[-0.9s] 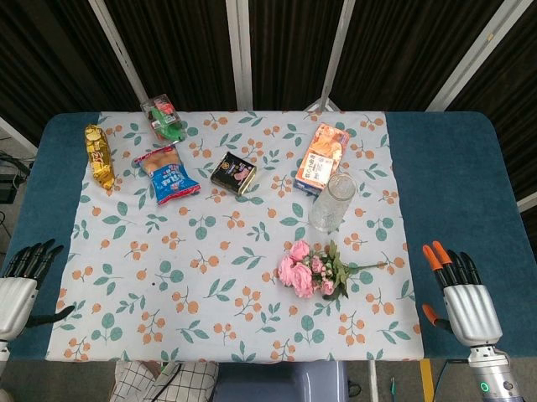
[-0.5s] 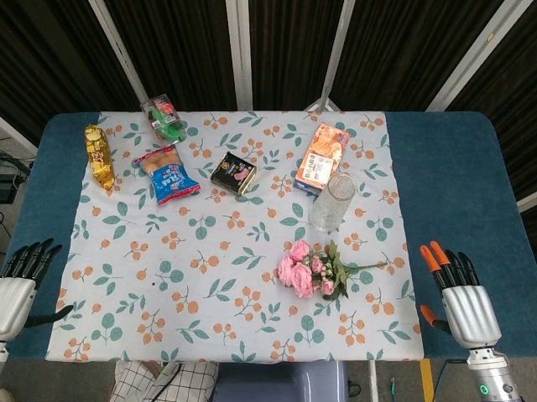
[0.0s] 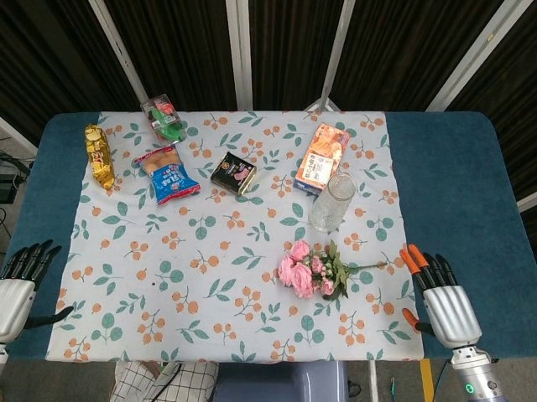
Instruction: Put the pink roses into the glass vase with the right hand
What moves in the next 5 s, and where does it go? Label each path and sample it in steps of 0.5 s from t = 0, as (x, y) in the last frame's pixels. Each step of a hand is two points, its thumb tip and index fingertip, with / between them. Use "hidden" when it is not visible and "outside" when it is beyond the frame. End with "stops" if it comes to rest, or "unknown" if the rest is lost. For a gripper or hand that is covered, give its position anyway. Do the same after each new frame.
pink rose bouquet: (319, 270) (319, 270) (319, 270) (318, 270) (317, 269) (340, 250) (399, 193) (394, 131) (367, 114) (373, 131) (382, 151)
right robot hand: (404, 310)/(401, 250) (351, 307)/(339, 251) (327, 294)/(316, 242) (322, 281)/(311, 240) (319, 271)/(312, 252) (341, 256)/(339, 236) (386, 215)/(398, 201) (368, 150)/(382, 140) (340, 132)/(355, 122) (349, 143)/(363, 134) (358, 157)/(372, 151)

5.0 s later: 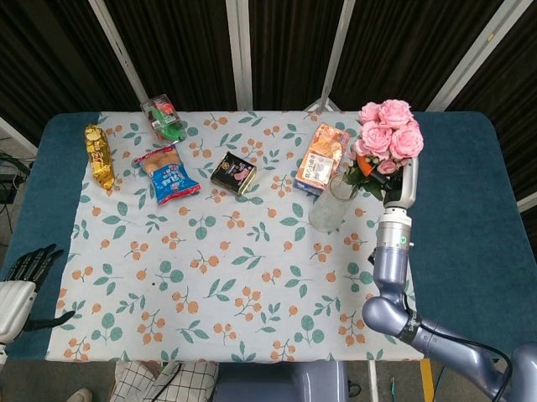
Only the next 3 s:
pink rose bouquet: (382, 151) (378, 162) (369, 167) (363, 168) (362, 169) (364, 179) (365, 185)
right robot hand: (358, 157)/(372, 151) (356, 170)/(370, 162) (349, 173)/(363, 165) (342, 173)/(356, 165) (338, 176)/(356, 165) (345, 207)/(373, 183) (362, 236)/(395, 193)

